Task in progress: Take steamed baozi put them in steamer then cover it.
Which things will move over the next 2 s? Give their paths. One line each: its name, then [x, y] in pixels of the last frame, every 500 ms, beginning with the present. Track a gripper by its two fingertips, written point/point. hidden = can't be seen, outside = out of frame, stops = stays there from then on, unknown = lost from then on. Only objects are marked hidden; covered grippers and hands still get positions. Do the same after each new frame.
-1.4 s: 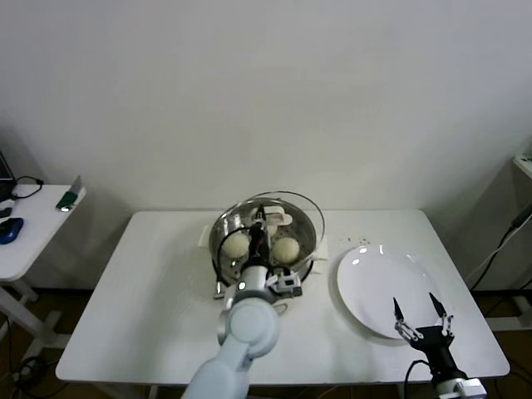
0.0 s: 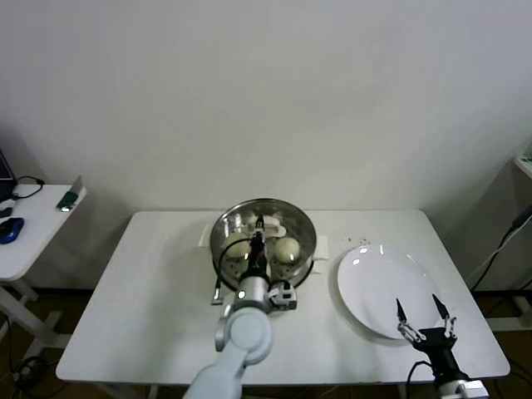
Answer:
robot's left gripper: [260, 216]/[261, 219] [260, 211]/[263, 228] [239, 208]/[251, 234] [169, 210]/[203, 228] [115, 256]/[154, 259]
robot's right gripper: [434, 296]/[397, 299] [429, 295]/[393, 299] [426, 293]/[390, 296] [427, 285]/[390, 287] [424, 286]/[388, 288]

